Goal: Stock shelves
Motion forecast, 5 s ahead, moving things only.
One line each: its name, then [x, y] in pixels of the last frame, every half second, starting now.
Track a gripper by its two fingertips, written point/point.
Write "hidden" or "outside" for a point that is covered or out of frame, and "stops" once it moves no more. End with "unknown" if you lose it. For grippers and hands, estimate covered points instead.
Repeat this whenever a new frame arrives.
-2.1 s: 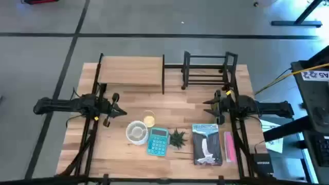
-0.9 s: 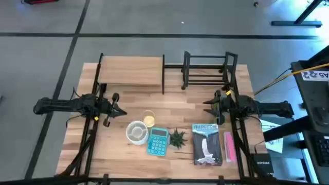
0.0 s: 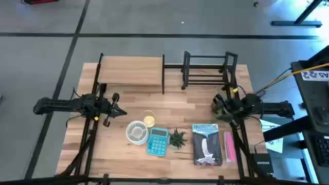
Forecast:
gold wire cup: [149, 119] [149, 119] [149, 119] [149, 119] hidden hidden hidden [155, 62] [154, 71] stops
right gripper: [211, 110]/[215, 118] [206, 115]/[210, 123] [174, 113]/[177, 120] [154, 114]/[159, 121] [149, 114]/[154, 118] [148, 109]/[152, 112] [152, 88]/[154, 90] [156, 65]/[158, 67] [155, 73]/[157, 75] stops

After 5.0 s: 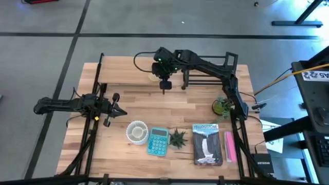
right gripper: [156, 74]/[158, 76] [155, 74]/[159, 76] [156, 75]/[163, 78] [163, 77]/[170, 80] [169, 80]/[176, 82] [184, 108]/[189, 112] [199, 137]/[202, 141] [209, 150]/[212, 155] [217, 153]/[218, 158] [216, 158]/[217, 163] [212, 161]/[214, 167]

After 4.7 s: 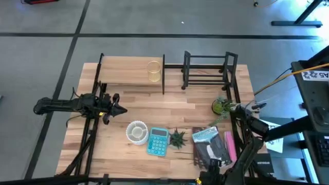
Yellowstone book: [211, 149] [211, 149] [211, 149] [211, 146] [211, 146] [207, 157] [197, 155] [198, 155] [198, 154] [197, 150] [195, 143]
left gripper: [127, 110]/[127, 111] [128, 109]/[128, 110] [128, 108]/[128, 109] [128, 108]/[128, 109] [128, 107]/[128, 108] [127, 106]/[127, 107] [124, 109]/[124, 110] [150, 124]/[148, 128] [175, 139]/[172, 146] [185, 141]/[182, 149] [185, 134]/[183, 143]
right gripper: [215, 161]/[216, 166] [210, 162]/[212, 167] [208, 159]/[210, 164] [212, 158]/[214, 161] [214, 158]/[215, 160] [214, 166]/[215, 169] [205, 166]/[205, 169] [205, 166]/[205, 168] [205, 166]/[205, 168] [203, 163]/[203, 166] [199, 160]/[199, 162]

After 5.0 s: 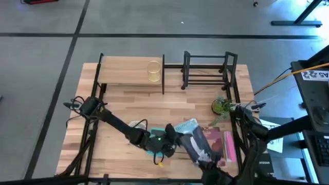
Yellowstone book: [195, 143] [194, 139] [193, 135] [191, 132] [192, 135] [192, 139] [192, 142] [187, 135] [186, 132] [183, 133] [180, 135]
left gripper: [185, 134]/[183, 143] [185, 132]/[184, 141] [186, 129]/[184, 138] [186, 126]/[185, 136] [181, 125]/[180, 133] [175, 123]/[174, 129] [170, 120]/[169, 126] [160, 118]/[160, 124] [157, 121]/[157, 127] [157, 125]/[157, 132] [157, 129]/[158, 137]
right gripper: [199, 160]/[199, 162] [195, 153]/[195, 155] [191, 146]/[190, 148] [187, 139]/[186, 141] [190, 143]/[189, 145] [194, 146]/[193, 149] [196, 149]/[195, 151] [191, 142]/[190, 144] [191, 137]/[189, 139] [187, 139]/[186, 141] [184, 140]/[182, 142]

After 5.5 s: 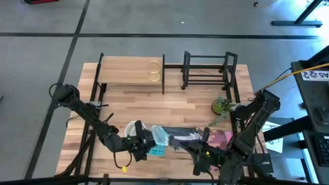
Yellowstone book: [177, 137] [173, 135] [169, 133] [166, 132] [171, 132] [176, 132] [172, 140] [166, 140] [160, 136] [161, 131] [164, 125]
left gripper: [157, 134]/[158, 142] [159, 128]/[159, 139] [160, 122]/[160, 136] [161, 116]/[160, 133] [159, 118]/[159, 131] [156, 121]/[158, 129] [157, 126]/[156, 136] [160, 123]/[155, 136] [158, 125]/[154, 137] [160, 124]/[157, 134] [163, 122]/[161, 129]
right gripper: [180, 141]/[179, 143] [179, 139]/[178, 141] [178, 136]/[177, 138] [177, 133]/[176, 135] [181, 133]/[180, 135] [185, 134]/[184, 136] [186, 141]/[185, 143] [179, 140]/[178, 143] [172, 136]/[171, 139] [174, 130]/[173, 135] [177, 123]/[176, 132]

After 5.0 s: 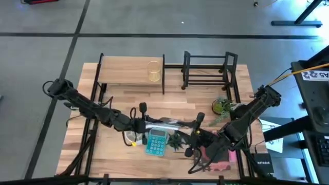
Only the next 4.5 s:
Yellowstone book: [164, 125] [164, 127] [180, 106] [205, 63] [200, 55] [198, 61] [196, 62] [194, 63] stops
left gripper: [163, 122]/[161, 129] [162, 123]/[161, 131] [153, 110]/[154, 116] [148, 113]/[150, 119] [148, 116]/[150, 123] stops
right gripper: [177, 123]/[176, 132] [177, 127]/[179, 131] [189, 111]/[188, 113] [208, 75]/[206, 76] [199, 64]/[197, 65] [197, 69]/[195, 70] [196, 70]/[193, 71] [194, 71]/[191, 72] [195, 71]/[188, 75] [196, 71]/[188, 76]

